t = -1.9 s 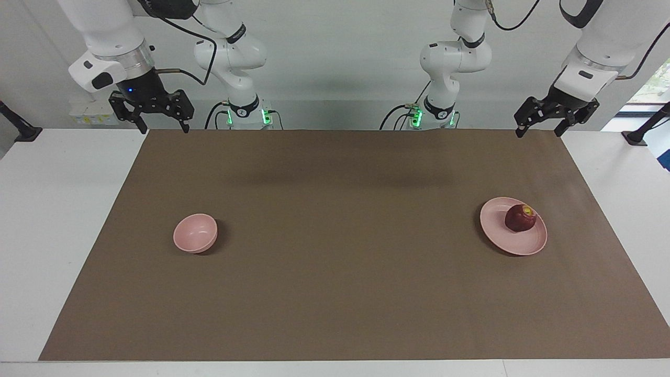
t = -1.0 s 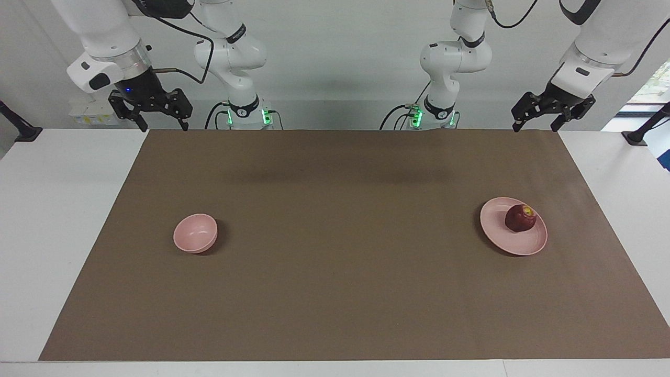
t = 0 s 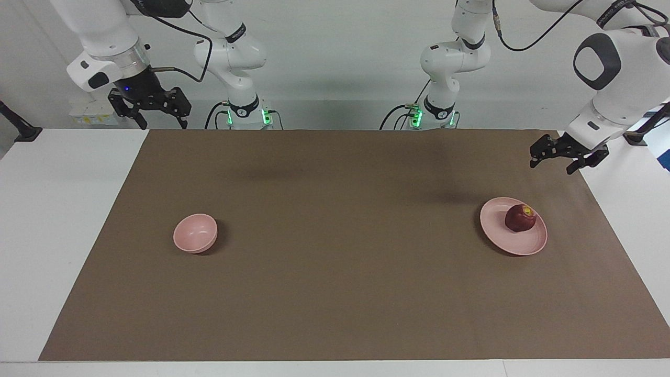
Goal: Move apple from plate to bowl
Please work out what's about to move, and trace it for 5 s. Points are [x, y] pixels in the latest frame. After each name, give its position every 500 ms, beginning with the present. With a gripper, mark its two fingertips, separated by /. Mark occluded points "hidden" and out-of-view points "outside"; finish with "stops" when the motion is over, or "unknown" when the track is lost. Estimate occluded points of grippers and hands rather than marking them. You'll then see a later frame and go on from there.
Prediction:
red apple: [520, 218] [520, 218] [520, 218] [520, 218] [518, 217] [512, 215] [504, 216] [488, 220] [460, 212] [421, 196] [378, 174]
robot's left gripper: [534, 166]/[568, 171] [527, 202]/[558, 208] [517, 213]/[546, 218] [511, 216]/[539, 220] [504, 219]/[527, 222] [499, 216]/[520, 216] [490, 219]/[509, 214] [477, 224]/[493, 218] [450, 220]/[463, 213] [414, 205]/[418, 190] [370, 183]/[374, 163]
robot's right gripper: [146, 126]/[183, 126] [146, 127]/[184, 126] [147, 126]/[184, 126] [148, 125]/[185, 124] [158, 125]/[194, 124] [162, 125]/[198, 123] [194, 118]/[222, 120] [214, 123]/[239, 119] [238, 131]/[257, 119] [250, 133]/[262, 116] [274, 127]/[283, 109]

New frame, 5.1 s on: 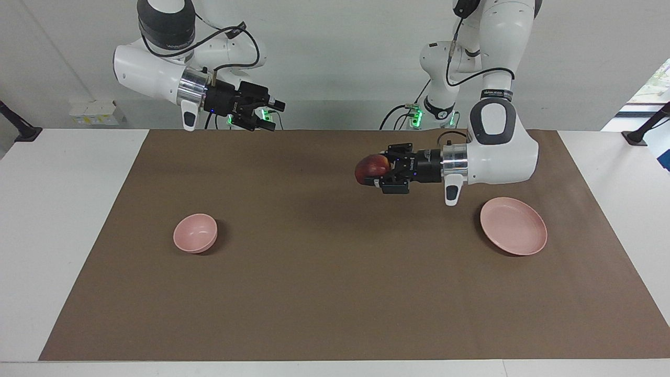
red apple: [372, 171] [327, 135] [306, 117] [293, 109] [289, 109] [284, 111] [266, 126] [237, 147] [208, 186] [194, 219] [194, 226]
robot's left gripper: [364, 179]/[368, 159] [315, 141]/[325, 124] [291, 119]/[304, 103] [278, 116]/[290, 99] [276, 115]/[289, 99] [276, 118]/[292, 97] [295, 138]/[309, 117] [328, 158]/[344, 141] [405, 173]/[426, 166] [447, 183]/[471, 177] [481, 181]/[509, 174]
robot's right gripper: [277, 127]/[285, 109] [293, 128]/[303, 111] [292, 127]/[302, 110] [290, 125]/[300, 109] [291, 122]/[300, 107] [288, 123]/[296, 109] [265, 136]/[277, 127] [233, 153]/[253, 149] [194, 192]/[221, 190] [179, 225]/[208, 222] [180, 231]/[208, 229]

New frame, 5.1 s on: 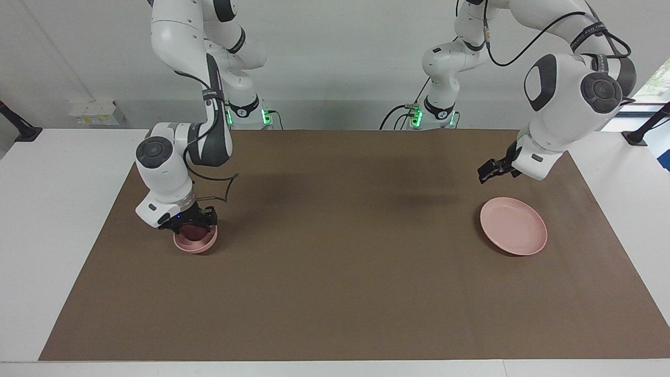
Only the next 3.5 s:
robot's left gripper: [483, 181]/[512, 175] [498, 183]/[531, 183] [511, 175]/[545, 175] [528, 159]/[563, 158] [524, 152]/[561, 150] [524, 140]/[560, 139] [526, 134]/[561, 135] [527, 126]/[563, 127]
robot's right gripper: [179, 232]/[207, 230] [178, 233]/[206, 231] [177, 233]/[205, 231] [175, 233]/[207, 230] [170, 216]/[204, 215] [156, 163]/[193, 163] [140, 110]/[178, 112] [143, 110]/[181, 112]

